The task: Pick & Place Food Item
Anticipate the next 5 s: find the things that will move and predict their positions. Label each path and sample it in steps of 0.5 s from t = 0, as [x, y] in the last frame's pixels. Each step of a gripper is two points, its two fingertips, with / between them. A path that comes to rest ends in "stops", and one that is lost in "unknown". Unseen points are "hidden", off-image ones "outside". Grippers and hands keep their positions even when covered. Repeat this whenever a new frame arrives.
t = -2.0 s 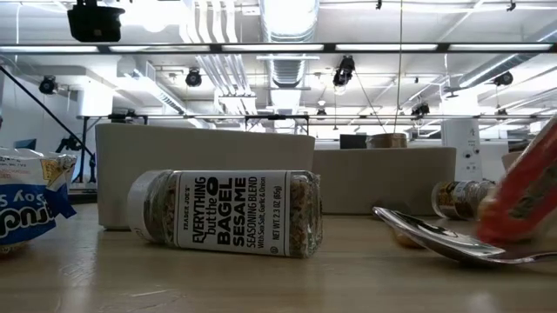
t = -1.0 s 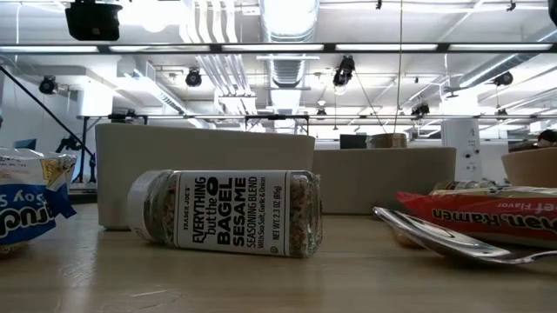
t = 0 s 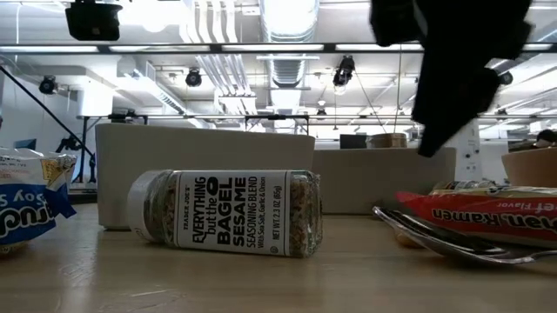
red ramen packet: [505, 216] [505, 216] [505, 216] [506, 216] [509, 212] [506, 189] [485, 98] [348, 63] [276, 52] [261, 52] [255, 51]
wooden-handled spoon: [404, 229] [404, 229] [404, 229] [406, 229] [395, 227] [387, 226] stops
robot's left gripper: [119, 9]/outside [120, 9]/outside [122, 11]/outside [120, 9]/outside [117, 12]/outside [117, 12]/outside [117, 12]/outside [121, 14]/outside [146, 41]/outside [183, 50]/outside [218, 53]/[232, 1]
robot's right gripper: [419, 124]/[422, 156] [416, 150]/[403, 167] [422, 179]/[416, 196] [421, 232]/[412, 225] [434, 239]/[426, 231] [428, 216]/[428, 216] [378, 94]/[378, 94] [271, 18]/[271, 18] [233, 9]/[233, 9] [245, 23]/[246, 23] [243, 18]/[243, 18]

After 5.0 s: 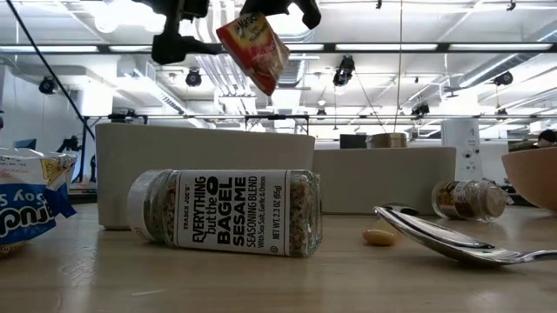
red ramen packet: [255, 51] [244, 30] [262, 3] hidden hidden hidden hidden hidden hidden hidden hidden
robot's left gripper: [218, 53]/[232, 1] [223, 48]/[229, 1] [223, 5]/outside outside outside outside outside outside outside outside outside
robot's right gripper: [243, 18]/[243, 18] outside outside outside outside outside outside outside outside outside outside

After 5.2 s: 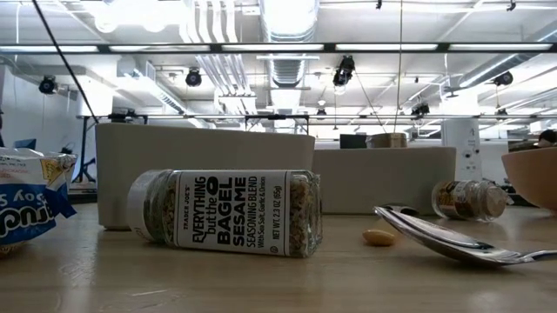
red ramen packet: hidden hidden [198, 57] [199, 103] [193, 123] [187, 140] [182, 148] [181, 151] hidden hidden hidden
robot's left gripper: outside outside [198, 48]/[205, 42] [197, 93]/[204, 87] [189, 119]/[196, 114] [181, 135]/[189, 130] [178, 144]/[186, 139] [176, 149]/[184, 146] [178, 158]/[187, 153] [175, 160]/[189, 154] [186, 137]/[203, 132]

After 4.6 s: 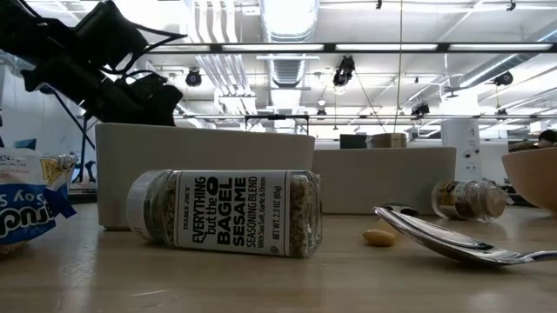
robot's left gripper: [176, 158]/[192, 151] [181, 137]/[199, 133] [193, 94]/[212, 88] [207, 58]/[219, 35] [200, 57]/[211, 32] [190, 57]/[199, 28] [177, 37]/[178, 8] [171, 39]/[170, 10] [167, 41]/[165, 12] [164, 44]/[162, 14] [161, 46]/[159, 18]
robot's right gripper: outside outside outside outside outside outside/[321, 22] [311, 51]/[345, 80] [306, 70]/[340, 100] [275, 93]/[314, 121] [276, 97]/[315, 124] [276, 97]/[316, 124]

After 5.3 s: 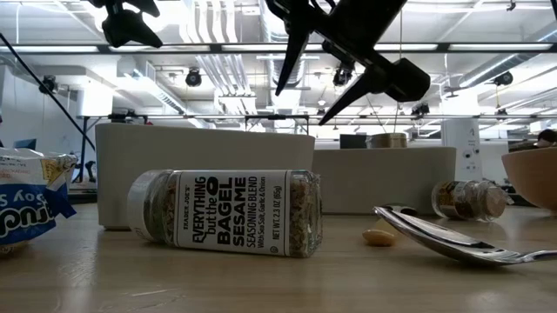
wooden-handled spoon: [387, 226] [387, 226] [387, 226] [387, 226] [387, 226] [387, 226] [387, 226] [387, 225] [382, 223] [371, 199] [367, 127]
robot's left gripper: [161, 46]/[159, 18] [159, 48]/[157, 20] [151, 49]/[147, 21] [149, 47]/[144, 18] [148, 46]/[144, 17] [148, 45]/[144, 14] [146, 45]/[142, 13] stops
robot's right gripper: [277, 97]/[317, 125] [277, 131]/[321, 156] [295, 129]/[337, 151] [333, 137]/[382, 154] [353, 157]/[405, 173] [351, 199]/[408, 217] [368, 214]/[413, 226] [384, 223]/[399, 227] [373, 224]/[374, 225] [344, 197]/[345, 197] [334, 132]/[334, 132]

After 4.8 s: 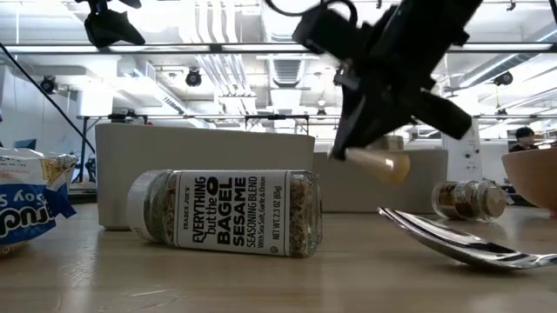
wooden-handled spoon: [372, 162] [359, 75] [295, 62] hidden hidden hidden hidden hidden hidden hidden hidden
white rectangular bin: [205, 178] [205, 178] [205, 178] [205, 178] [207, 178] [208, 178] [222, 178] stops
robot's left gripper: [143, 44]/[140, 10] [143, 44]/[140, 10] [139, 40]/[133, 2] [132, 33]/outside [128, 33]/outside [124, 36]/outside [124, 36]/outside [124, 37]/outside [124, 37]/outside [124, 37]/outside [123, 33]/outside
robot's right gripper: [335, 158]/[335, 158] [322, 74]/[322, 74] [253, 17]/[253, 17] [213, 75]/[213, 75] [188, 126]/[188, 126] [177, 168]/[177, 168] [195, 191]/[195, 191] [196, 191]/[196, 191] [197, 195]/[199, 194] [181, 132]/[188, 139] [236, 37]/[245, 51]

